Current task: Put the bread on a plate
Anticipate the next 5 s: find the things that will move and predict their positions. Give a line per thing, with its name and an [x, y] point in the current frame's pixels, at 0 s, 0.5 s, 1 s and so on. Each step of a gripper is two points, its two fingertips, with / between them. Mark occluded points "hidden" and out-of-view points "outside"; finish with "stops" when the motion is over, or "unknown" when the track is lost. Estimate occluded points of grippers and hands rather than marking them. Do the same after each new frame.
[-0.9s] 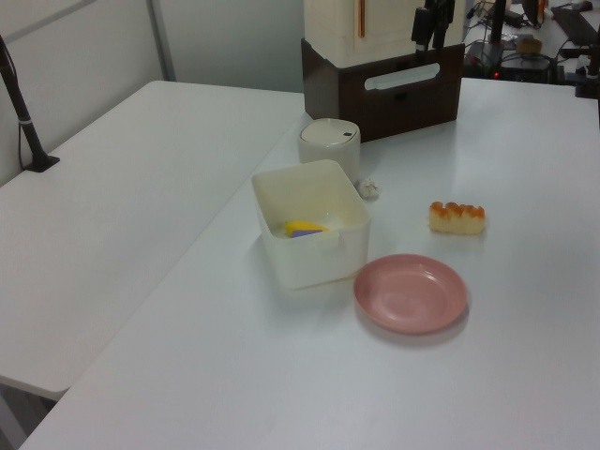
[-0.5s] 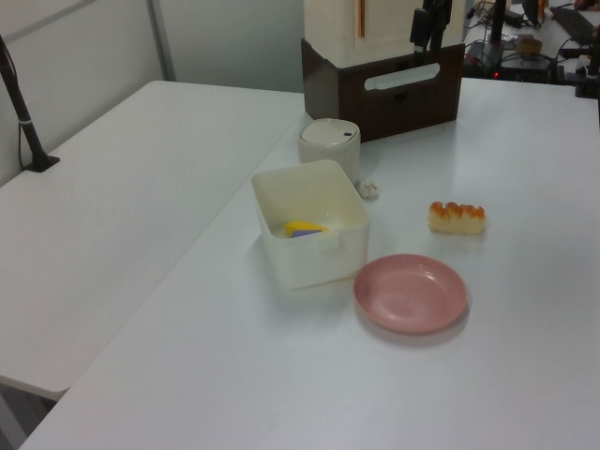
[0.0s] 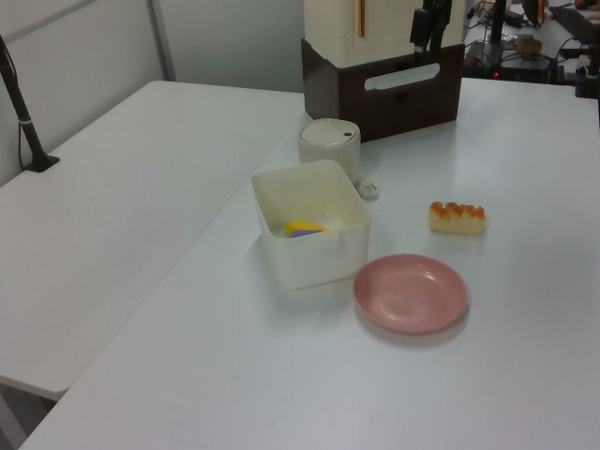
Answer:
toy bread loaf: [457, 218] [457, 218] [457, 218] [457, 218] [457, 218] [457, 218] [457, 218] [457, 218] [452, 208] [446, 192] [443, 210]
gripper: [435, 51]/[420, 65] [434, 53]/[419, 67] [426, 60]/[413, 75] [430, 70]/[419, 86] [453, 118]/[450, 140] [466, 181]/[475, 209] [459, 200]/[472, 228] [461, 208]/[466, 221] [458, 208]/[460, 213] [451, 185]/[453, 189] [456, 199]/[457, 203]

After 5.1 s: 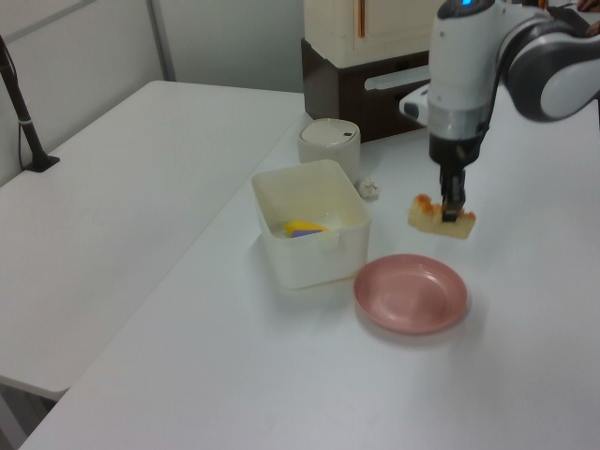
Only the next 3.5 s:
toy bread loaf: [441, 217] [412, 262] [415, 292] [413, 304] stops
gripper: [448, 214]/[449, 219] [419, 258]/[419, 263] [426, 271]/[425, 293] [432, 233]/[436, 272] [447, 157]/[459, 190] [432, 83]/[424, 104] [426, 54]/[410, 67] [438, 41]/[421, 53]

